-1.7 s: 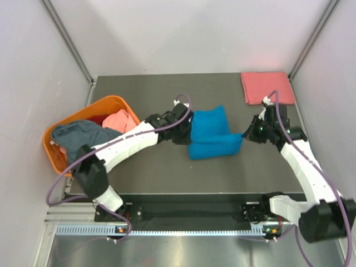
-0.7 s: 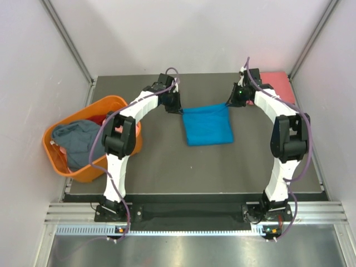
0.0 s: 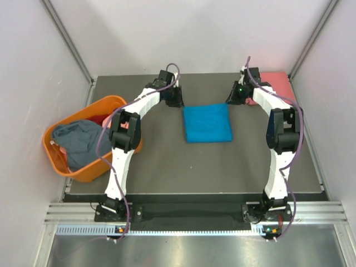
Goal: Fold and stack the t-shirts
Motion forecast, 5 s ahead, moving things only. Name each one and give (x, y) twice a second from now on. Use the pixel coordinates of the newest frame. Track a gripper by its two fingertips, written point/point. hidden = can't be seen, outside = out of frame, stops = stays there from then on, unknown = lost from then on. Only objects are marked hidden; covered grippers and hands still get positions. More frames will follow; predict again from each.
robot's left gripper: (181, 106)/(184, 106) (182, 120)/(185, 119) (192, 137)/(194, 137) (190, 138)/(192, 138) (190, 134)/(193, 134) (184, 140)/(187, 140) (188, 125)/(190, 125) (191, 136)/(193, 135) (191, 113)/(193, 113) (187, 109)/(189, 108) (185, 115)/(187, 114)
robot's right gripper: (226, 102)/(227, 103) (230, 110)/(231, 111) (225, 130)/(225, 130) (227, 130)/(227, 130) (212, 125)/(213, 125) (214, 130)/(214, 131) (222, 112)/(223, 112) (221, 107)/(222, 107) (220, 105)/(221, 105) (223, 101)/(226, 102) (225, 102)/(232, 104)

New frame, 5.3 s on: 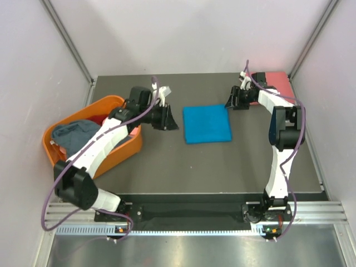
blue t-shirt: (207, 124) (207, 124) (207, 124) (207, 124) (208, 123) (215, 117) (231, 104) (244, 97) (257, 89) (265, 83) (266, 84)
robot's left gripper: (177, 128)/(179, 128) (175, 138)/(177, 139) (174, 137)/(179, 139) (173, 136)/(178, 138) (172, 136)/(178, 138) (172, 136)/(178, 138) (172, 137)/(178, 138) (173, 137)/(178, 139) (173, 139)/(179, 140) stops
robot's right gripper: (225, 108)/(233, 109) (224, 111)/(230, 112) (222, 112)/(227, 112) (222, 113)/(222, 113) (223, 110)/(223, 110) (230, 102)/(230, 102) (242, 86)/(242, 86) (255, 79)/(255, 79) (264, 70)/(264, 70) (274, 61)/(274, 61) (280, 67)/(280, 67)

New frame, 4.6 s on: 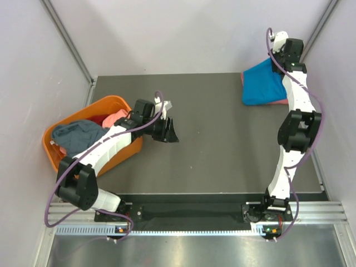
robot's left gripper: (173, 140)/(179, 141) (173, 142)/(180, 143) (174, 143)/(181, 144) (175, 144)/(182, 145) (174, 140)/(181, 142) (172, 139)/(180, 140) (172, 139)/(179, 141) (172, 139)/(180, 141) (171, 133)/(179, 134) (159, 112)/(174, 116) (152, 112)/(169, 117)
robot's right gripper: (275, 64)/(275, 64) (280, 68)/(280, 68) (281, 66)/(281, 65) (280, 70)/(288, 69) (273, 72)/(273, 72) (262, 90)/(262, 90) (258, 91)/(258, 91) (254, 99)/(254, 99) (255, 93)/(257, 93) (235, 112)/(252, 112) (245, 122)/(263, 126)

